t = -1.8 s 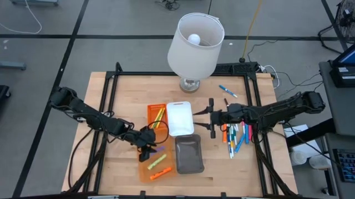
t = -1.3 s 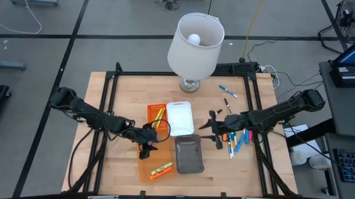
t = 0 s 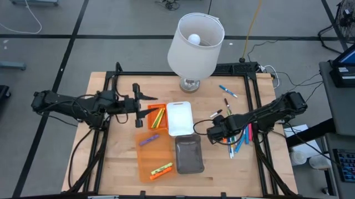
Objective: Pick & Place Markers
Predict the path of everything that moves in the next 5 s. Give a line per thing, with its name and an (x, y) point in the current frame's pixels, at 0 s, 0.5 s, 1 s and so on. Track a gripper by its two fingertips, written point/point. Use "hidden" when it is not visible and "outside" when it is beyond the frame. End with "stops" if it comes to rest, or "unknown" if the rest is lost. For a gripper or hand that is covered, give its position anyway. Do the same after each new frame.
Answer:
orange highlighter: (225, 132) (225, 132) (224, 133) (215, 129) (199, 122) (190, 135) (190, 140) (190, 141) (190, 140) (181, 146) (165, 151)
robot's left gripper: (159, 99)/(159, 108) (159, 98)/(160, 107) (159, 98)/(160, 107) (159, 99)/(160, 107) (165, 111)/(164, 119) (182, 122)/(180, 130) (187, 135)/(185, 144) (201, 140)/(198, 149) (200, 142)/(199, 145) (189, 141)/(189, 143) (168, 156)/(168, 158)
robot's right gripper: (220, 134)/(225, 131) (223, 135)/(227, 134) (222, 136)/(226, 135) (219, 132)/(220, 131) (197, 125)/(198, 123) (190, 136)/(190, 134) (191, 141)/(191, 138) (192, 141)/(192, 139) (192, 141)/(192, 139) (196, 142)/(196, 136) (202, 146)/(201, 140)

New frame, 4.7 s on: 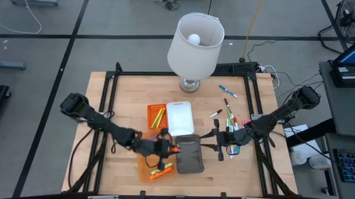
orange highlighter: (175, 149) (159, 152) (158, 154) stops
robot's left gripper: (181, 148)/(181, 151) (163, 152)/(163, 154) (162, 148)/(163, 158) (166, 149)/(162, 164) (166, 146)/(163, 160) (168, 140)/(166, 154) stops
robot's right gripper: (200, 144)/(199, 138) (202, 146)/(201, 140) (202, 146)/(201, 141) (206, 157)/(205, 151) (232, 147)/(233, 146) (252, 138)/(253, 138) (248, 138)/(248, 138) (244, 137)/(244, 137) (242, 124)/(242, 124) (250, 123)/(250, 123) (245, 126)/(245, 126)

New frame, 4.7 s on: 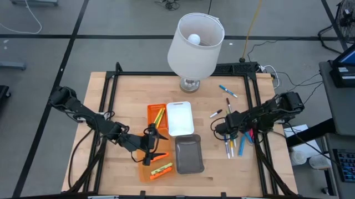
blue and white pen: (227, 146) (228, 146) (228, 146) (228, 146) (228, 146) (228, 146) (225, 146) (218, 147) (214, 147) (218, 147) (220, 147)
white marker with yellow cap: (231, 141) (231, 141) (231, 141) (231, 141) (231, 141) hidden hidden (227, 145) stops
robot's right gripper: (250, 127)/(250, 127) (229, 127)/(229, 127) (211, 153)/(211, 153) (210, 172)/(210, 172) (236, 169)/(236, 169) (258, 147)/(258, 147) (250, 142)/(250, 142) (252, 128)/(252, 128) (251, 138)/(251, 138) (253, 131)/(253, 131) (253, 133)/(253, 133)

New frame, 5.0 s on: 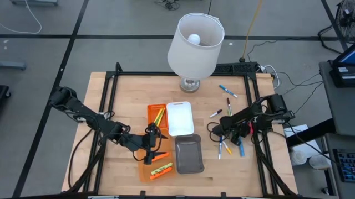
blue highlighter: (241, 146) (244, 148) (241, 148) (240, 148) (242, 148) (240, 148) (242, 146) (245, 147) (229, 146) (213, 145) (200, 144)
robot's left gripper: (168, 138)/(167, 152) (168, 138)/(167, 152) (168, 138)/(167, 152) (168, 138)/(167, 152) (168, 138)/(167, 152) (168, 138)/(167, 152) (168, 138)/(167, 152) (168, 138)/(167, 152) (169, 139)/(168, 153) (181, 137)/(180, 150) (191, 137)/(191, 150)
robot's right gripper: (253, 133)/(253, 133) (254, 137)/(254, 137) (255, 127)/(255, 127) (248, 119)/(248, 119) (238, 136)/(239, 135) (242, 151)/(248, 148) (242, 149)/(248, 146) (245, 149)/(247, 148) (231, 156)/(231, 155) (206, 147)/(205, 145) (196, 146)/(196, 144)

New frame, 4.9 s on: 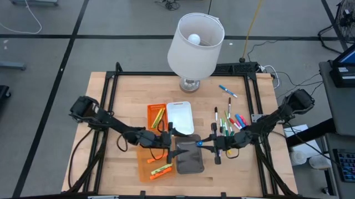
orange highlighter: (158, 156) (158, 156) (158, 156) (158, 157) (157, 158) (158, 162) (160, 166) stops
blue highlighter: (200, 144) (199, 144) (199, 145) (183, 149) (164, 152) (155, 157) (158, 159) stops
blue highlighter: (242, 123) (242, 123) (242, 123) (242, 123) (242, 123) (242, 123) hidden (242, 123) (242, 123) (242, 123) (234, 129)
pink highlighter: (246, 124) (246, 124) (246, 124) (246, 124) (246, 124) (246, 124) (246, 124) (246, 124) (246, 124) (246, 124) (239, 130)
robot's left gripper: (189, 137)/(189, 150) (204, 136)/(204, 150) (204, 147)/(203, 150) (183, 147)/(183, 150) (156, 155)/(156, 157) (149, 153)/(150, 157) (160, 149)/(159, 155) (166, 154)/(164, 160) (167, 150)/(166, 156) stops
robot's right gripper: (197, 145)/(196, 143) (196, 146)/(196, 144) (197, 148)/(196, 146) (198, 151)/(197, 144) (211, 157)/(209, 150) (214, 160)/(211, 153) (207, 143)/(207, 136) (230, 122)/(234, 118) (244, 117)/(246, 116) (248, 118)/(248, 118) (242, 119)/(242, 119)

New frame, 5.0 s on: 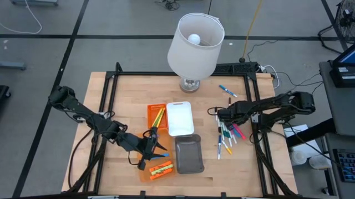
pink highlighter: (239, 130) (239, 131) (240, 131) (241, 130) (223, 123) (209, 123) (205, 131) (201, 139) (199, 142) (193, 140) (191, 144)
robot's left gripper: (167, 150)/(165, 156) (167, 150)/(165, 156) (167, 150)/(165, 156) (167, 149)/(165, 155) (168, 142)/(168, 148) (184, 142)/(184, 148) (194, 134)/(194, 139) (193, 144)/(192, 151) (195, 133)/(194, 147) (195, 136)/(194, 149) (195, 139)/(193, 148)
robot's right gripper: (242, 119)/(242, 119) (237, 123)/(238, 123) (236, 129)/(240, 126) (241, 127)/(242, 127) (224, 114)/(225, 113) (199, 133)/(199, 131) (198, 145)/(198, 143) (198, 144)/(198, 142) (196, 144)/(196, 142) (190, 141)/(190, 140) (189, 146)/(189, 144)

